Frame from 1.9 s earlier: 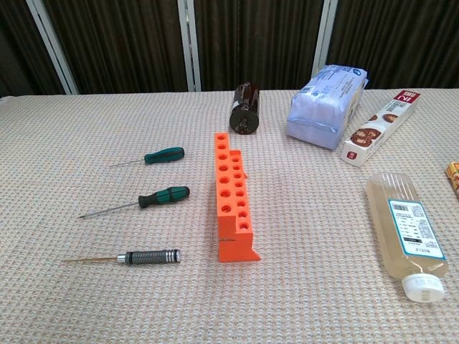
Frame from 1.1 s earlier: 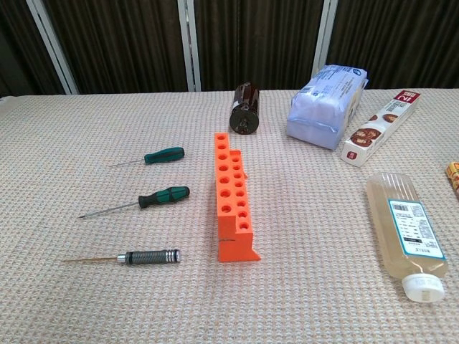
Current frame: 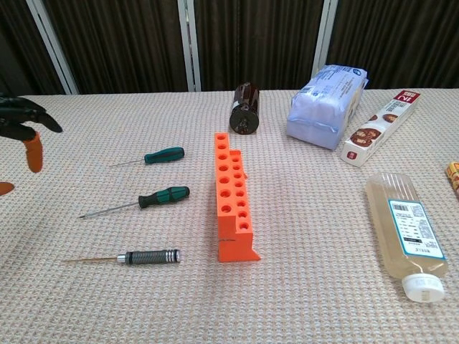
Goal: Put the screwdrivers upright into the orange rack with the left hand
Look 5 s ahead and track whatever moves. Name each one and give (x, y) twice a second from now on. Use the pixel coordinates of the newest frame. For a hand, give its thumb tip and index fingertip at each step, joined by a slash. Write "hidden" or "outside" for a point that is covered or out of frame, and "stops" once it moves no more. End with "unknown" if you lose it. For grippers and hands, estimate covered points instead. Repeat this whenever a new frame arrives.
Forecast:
grey metal-handled screwdriver: (133, 258) (133, 258) (133, 258) (134, 256) (135, 256) (135, 247) (135, 244) (135, 244) (141, 229) (151, 191) (192, 137)
left robot hand: (12, 186)/(36, 171) (122, 231)/(140, 209) (148, 257)/(163, 230) (159, 258)/(172, 235) (166, 259)/(177, 241) (164, 258)/(174, 247) (164, 258)/(173, 249) (164, 262)/(171, 251) (171, 250)/(177, 238) (176, 193)/(181, 175) (202, 111)/(208, 99)

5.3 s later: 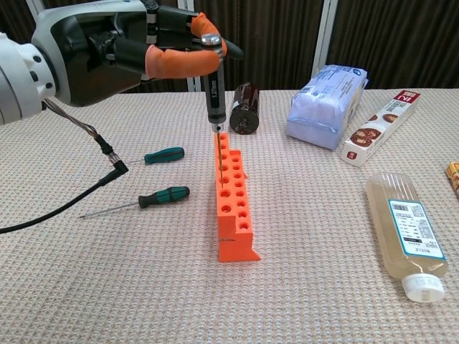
grey metal-handled screwdriver: (217, 105) (212, 111) (216, 113) (220, 113) (220, 121) (221, 138) (221, 166) (221, 177) (221, 183) (221, 186) (225, 185)
left robot hand: (217, 62)/(224, 53) (211, 66)/(217, 61) (217, 67)/(222, 62) (222, 67)/(227, 62) (224, 75)/(229, 70) (225, 94)/(230, 88) (226, 129)/(231, 120) (228, 144)/(230, 134) (230, 151)/(231, 140) (231, 156)/(232, 144) (228, 159)/(238, 126)

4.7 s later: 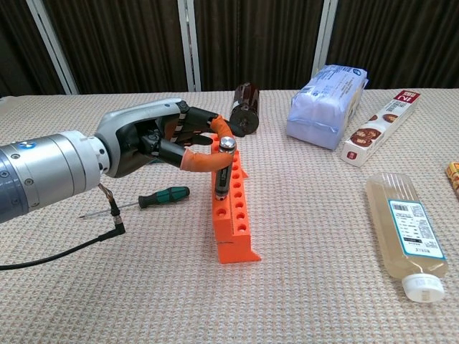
large green and black screwdriver: (146, 201) (146, 201) (146, 201) (146, 201) (146, 201) (146, 201) (146, 201) (145, 201) (139, 197) (141, 184) (156, 153)
left robot hand: (232, 158)/(232, 145) (225, 159)/(242, 113) (182, 123)/(204, 110) (126, 150)/(135, 135) (155, 181)/(160, 166) (166, 192)/(174, 172) (174, 202)/(181, 182) (179, 205)/(186, 188) (173, 207)/(178, 192) (173, 189)/(176, 174) (170, 141)/(171, 126)

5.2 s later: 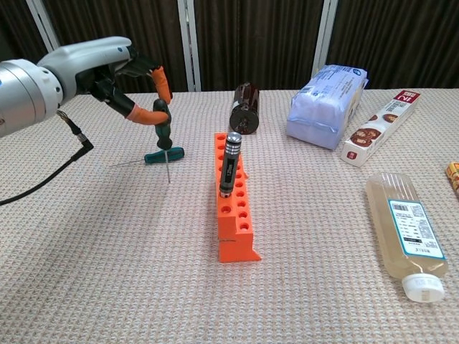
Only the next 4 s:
large green and black screwdriver: (164, 136) (178, 99) (195, 77) (202, 74) (205, 82) (209, 105) (214, 128) (218, 138) (220, 139)
left robot hand: (166, 118)/(168, 102) (175, 67)/(176, 55) (191, 35)/(192, 25) (199, 29)/(199, 20) (202, 41)/(203, 32) (205, 68)/(205, 59) (209, 94)/(209, 85) (201, 89)/(210, 67) (126, 68)/(146, 38)

